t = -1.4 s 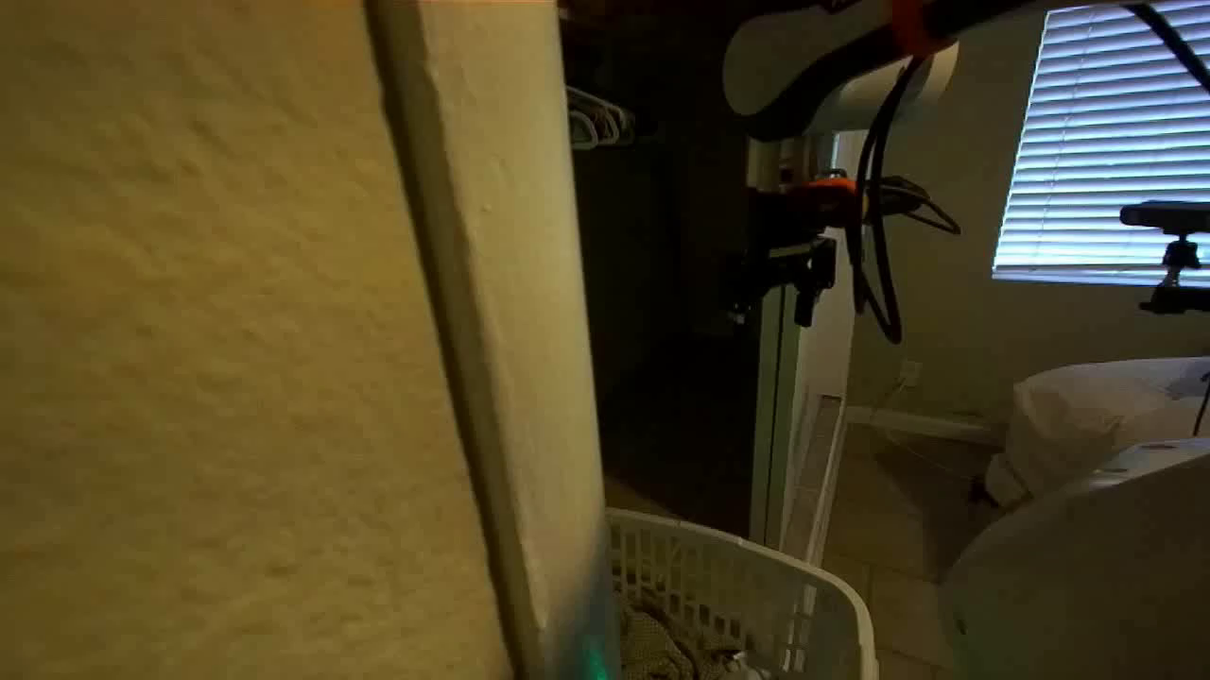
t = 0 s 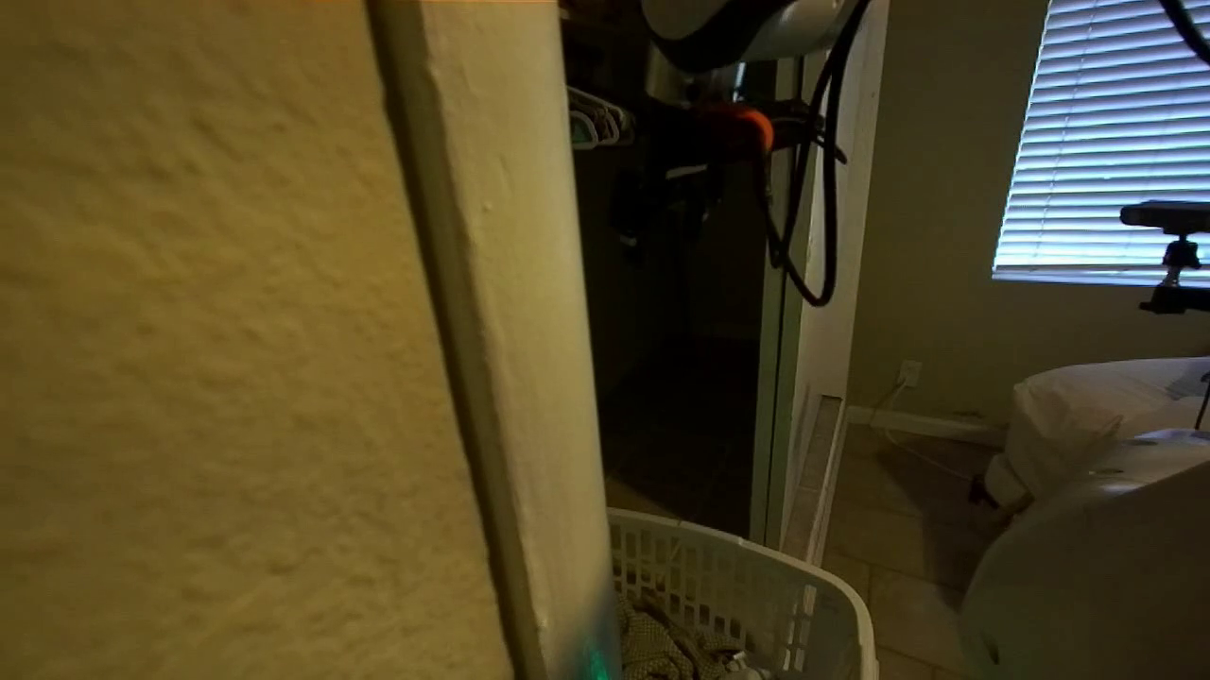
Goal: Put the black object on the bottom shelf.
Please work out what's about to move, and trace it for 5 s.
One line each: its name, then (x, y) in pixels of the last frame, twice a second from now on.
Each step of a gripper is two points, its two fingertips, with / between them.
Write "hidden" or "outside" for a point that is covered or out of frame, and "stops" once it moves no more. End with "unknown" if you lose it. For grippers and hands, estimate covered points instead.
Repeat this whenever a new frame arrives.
robot gripper: (631, 261)/(681, 261) (588, 222)/(634, 225) (544, 183)/(587, 190) (499, 145)/(541, 154) (455, 109)/(498, 118) (425, 85)/(469, 94) outside outside outside outside outside

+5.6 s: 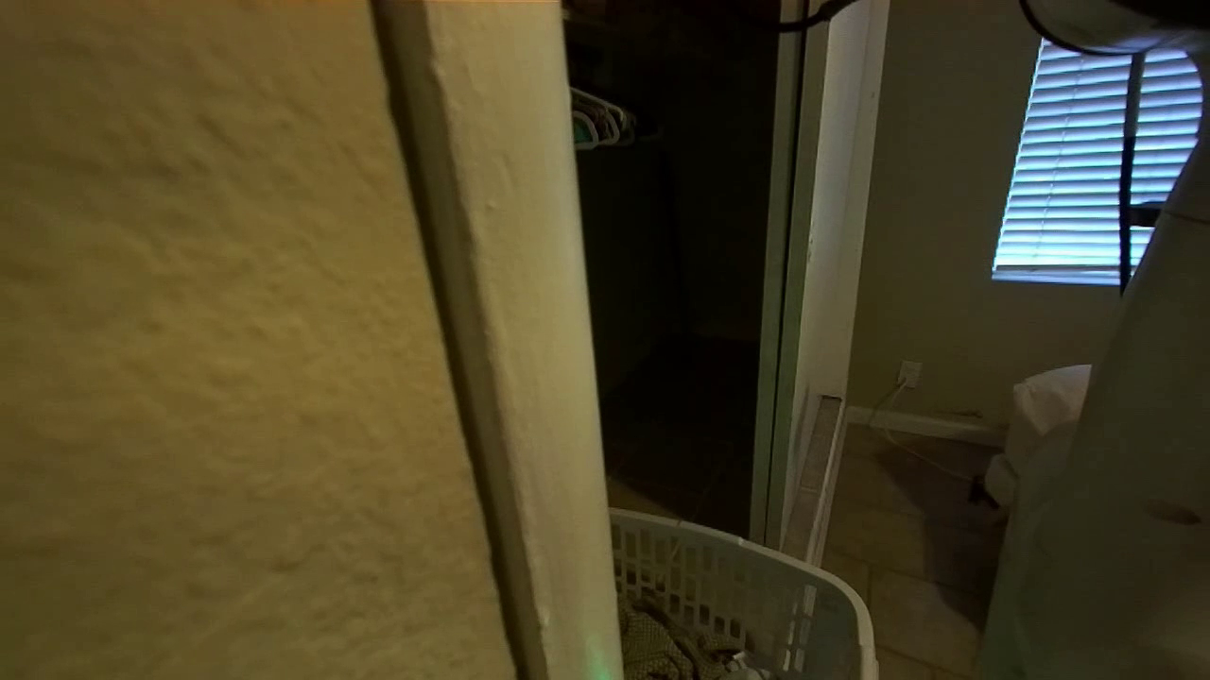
robot gripper: outside outside outside outside outside outside outside outside outside (473, 57)/(495, 64) (456, 102)/(479, 110)

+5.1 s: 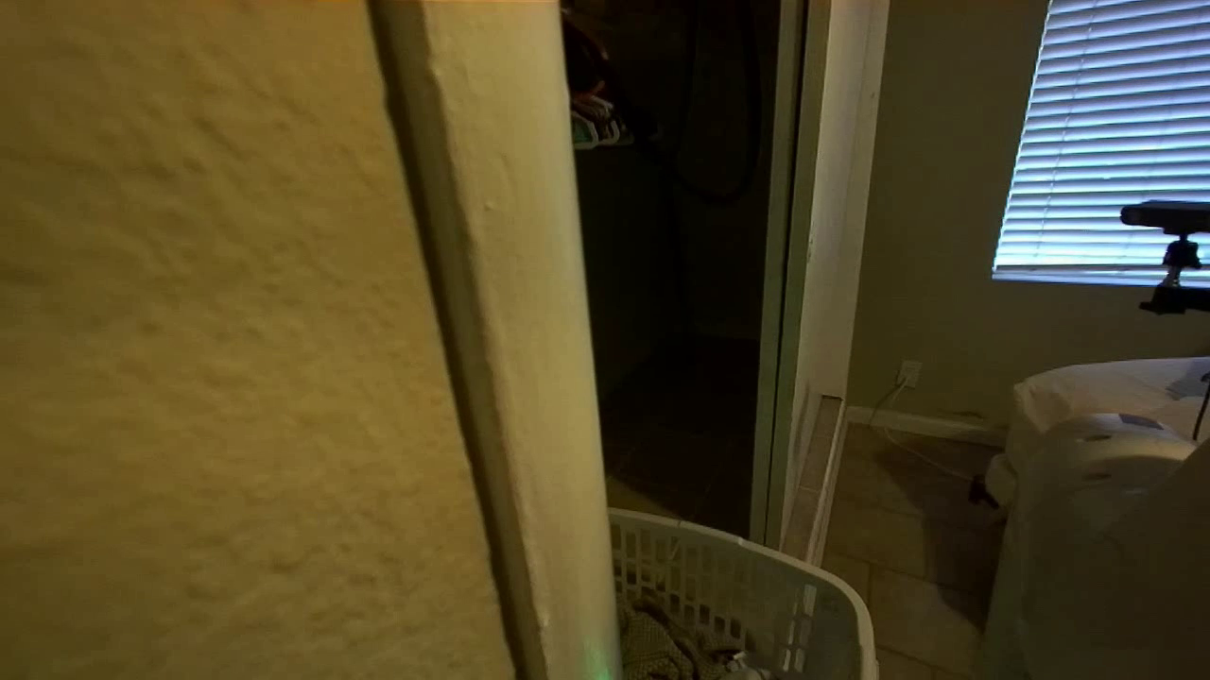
robot gripper: (454, 110)/(476, 117) (436, 124)/(459, 131) (369, 125)/(391, 132) (321, 121)/(344, 129) (281, 116)/(304, 124) (250, 115)/(275, 122) (234, 119)/(265, 127) (218, 123)/(256, 132) (228, 117)/(279, 128) (307, 141)/(358, 152) (369, 161)/(420, 170)

